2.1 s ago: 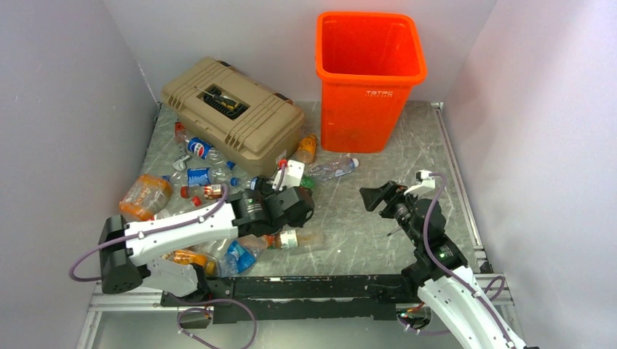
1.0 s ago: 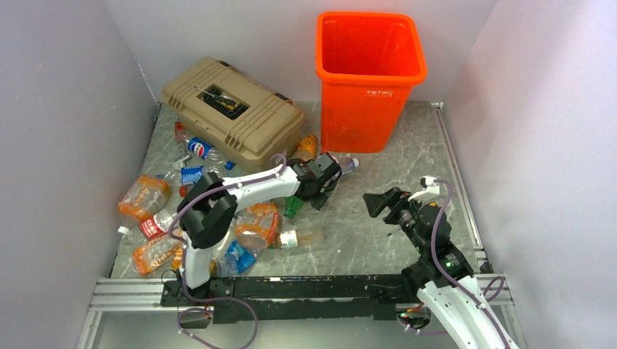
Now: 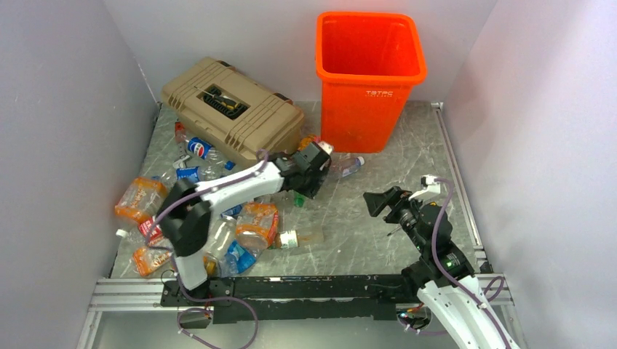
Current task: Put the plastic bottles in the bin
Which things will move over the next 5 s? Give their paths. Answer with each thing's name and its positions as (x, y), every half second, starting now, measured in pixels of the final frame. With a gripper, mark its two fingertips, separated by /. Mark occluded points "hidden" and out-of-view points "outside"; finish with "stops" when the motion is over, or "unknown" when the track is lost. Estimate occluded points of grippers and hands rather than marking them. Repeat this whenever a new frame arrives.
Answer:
green plastic bottle: (300, 184) (279, 126) (275, 135) (274, 137) (274, 138) (287, 129) (364, 86) (376, 41) (366, 46) hidden hidden
robot's left gripper: (296, 182)/(311, 191) (281, 131)/(295, 139) (280, 139)/(289, 151) (279, 140)/(288, 153) (281, 142)/(289, 155) (278, 140)/(291, 158) (267, 137)/(286, 155) (274, 143)/(294, 157) (273, 144)/(294, 157) (275, 146)/(295, 158) (277, 150)/(301, 159)
robot's right gripper: (365, 193)/(385, 196) (339, 191)/(353, 183) (291, 192)/(304, 176) (277, 175)/(290, 159) (269, 169)/(277, 158) (276, 167)/(281, 161) (361, 105)/(373, 103) (371, 42)/(382, 44) (363, 39)/(384, 45) (354, 34)/(383, 42) (350, 118)/(376, 118)

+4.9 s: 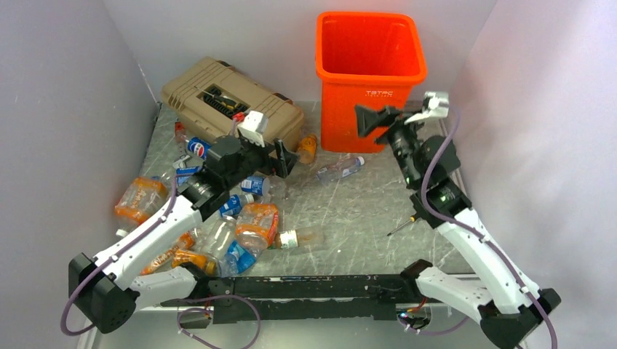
clear bottle with white cap: (339, 169) (339, 169) (339, 169) (339, 169) (339, 169) (341, 168) (336, 166) (321, 170) (309, 175) stops
robot's left gripper: (275, 147)/(299, 156) (253, 186)/(281, 194) (280, 188)/(307, 198) (323, 176)/(337, 198) (326, 158)/(337, 179) (329, 172)/(337, 189) (324, 182)/(329, 191) (301, 164)/(307, 177) (303, 184)/(307, 198) stops
robot's right gripper: (354, 105)/(381, 106) (348, 182)/(370, 180) (353, 190)/(374, 189) (377, 190)/(397, 190) (383, 191)/(402, 190) (382, 191)/(402, 191) (384, 190)/(404, 190) (363, 175)/(381, 170) (343, 155)/(351, 143) (318, 151)/(324, 144) (316, 149)/(319, 147)

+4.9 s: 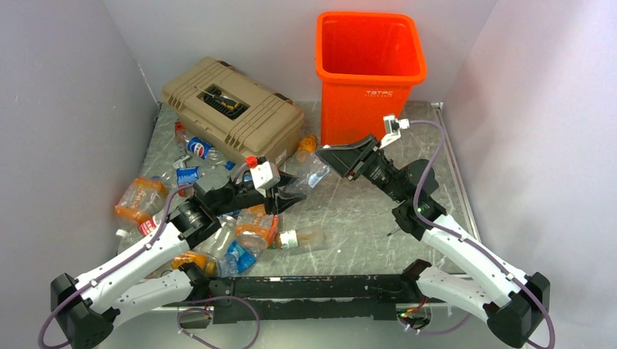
clear bottle with white cap: (308, 174) (311, 174) (315, 171) (319, 164) (368, 92) (388, 38) hidden hidden hidden hidden hidden
robot's left gripper: (301, 181)/(306, 195) (306, 179)/(310, 193) (307, 177)/(312, 192) (297, 171)/(309, 203) (282, 163)/(300, 193) (273, 159)/(294, 186) (268, 156)/(291, 183) (266, 155)/(289, 181) (268, 156)/(292, 180) (253, 151)/(283, 166) (252, 185)/(280, 198)
robot's right gripper: (317, 149)/(319, 147) (321, 151)/(327, 146) (327, 150)/(334, 145) (329, 141)/(335, 136) (410, 70)/(422, 70) outside (383, 28)/(393, 32) (372, 25)/(396, 37) (353, 43)/(381, 49) (335, 173)/(354, 173) (337, 199)/(354, 198)

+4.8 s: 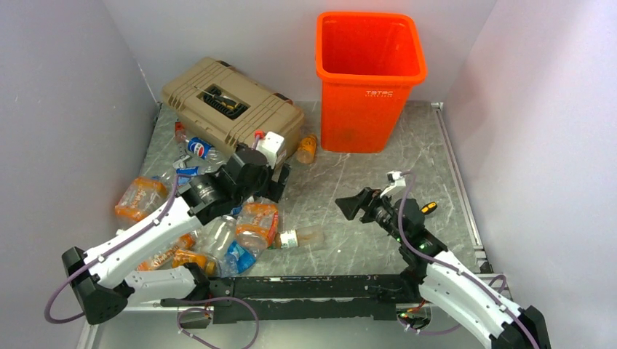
clear bottle with green cap: (295, 239) (295, 239) (295, 239) (297, 240) (297, 240) (297, 240) (294, 228) (287, 193) (280, 158) (280, 146) (279, 148)
robot's left gripper: (254, 169)/(283, 183) (259, 189)/(287, 195) (273, 184)/(300, 180) (264, 190)/(291, 187) (293, 195)/(315, 218) (295, 229)/(305, 255) (295, 226)/(305, 245) (304, 221)/(311, 233) (274, 131)/(286, 139) (287, 135)/(290, 139) (285, 138)/(288, 144)
robot's right gripper: (337, 199)/(354, 199) (335, 202)/(352, 201) (338, 203)/(355, 200) (339, 205)/(357, 202) (352, 203)/(371, 200) (365, 202)/(384, 199) (365, 203)/(383, 200) (363, 202)/(382, 199) (334, 196)/(349, 188) (302, 190)/(313, 175) (284, 185)/(292, 169)

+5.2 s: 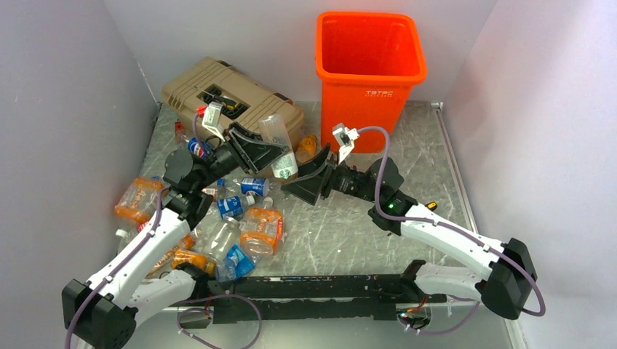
clear bottle with green cap: (279, 150) (274, 152) (355, 63) (395, 14) hidden hidden hidden hidden hidden hidden hidden
robot's left gripper: (286, 141)/(288, 146) (282, 140)/(286, 150) (218, 127)/(246, 134) (202, 160)/(234, 161) (204, 160)/(235, 160) (209, 160)/(239, 161) (211, 160)/(241, 161) (213, 163)/(243, 163) (221, 167)/(251, 168) (219, 163)/(250, 166) (213, 181)/(243, 178)
robot's right gripper: (281, 186)/(286, 172) (276, 189)/(278, 182) (356, 98)/(372, 96) (375, 48)/(389, 49) (379, 38)/(392, 40) (364, 41)/(389, 43) (319, 74)/(347, 68) (316, 178)/(336, 173) (323, 195)/(341, 188) (332, 160)/(359, 149) (333, 154)/(367, 143)

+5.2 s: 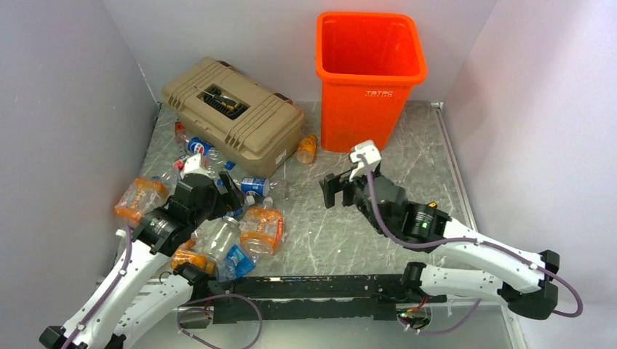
wide bottle with orange label: (262, 228) (264, 228) (280, 229) (284, 229) (288, 229) (292, 228) (291, 228) (293, 228) (294, 228) (295, 228) (289, 182)
robot's left gripper: (217, 205)/(244, 195) (241, 230)/(264, 220) (258, 235)/(278, 231) (262, 230)/(283, 226) (268, 226)/(285, 223) (272, 222)/(287, 221) (270, 223)/(288, 222) (272, 226)/(289, 224) (274, 226)/(293, 223) (284, 224)/(292, 223) (277, 167)/(285, 171)
robot's right gripper: (321, 180)/(351, 167) (315, 202)/(342, 191) (317, 209)/(343, 200) (318, 212)/(341, 208) (309, 219)/(330, 215) (323, 195)/(343, 192) (343, 180)/(341, 185) (348, 185)/(349, 183) (343, 192)/(352, 189) (339, 200)/(351, 200) (339, 171)/(353, 162)

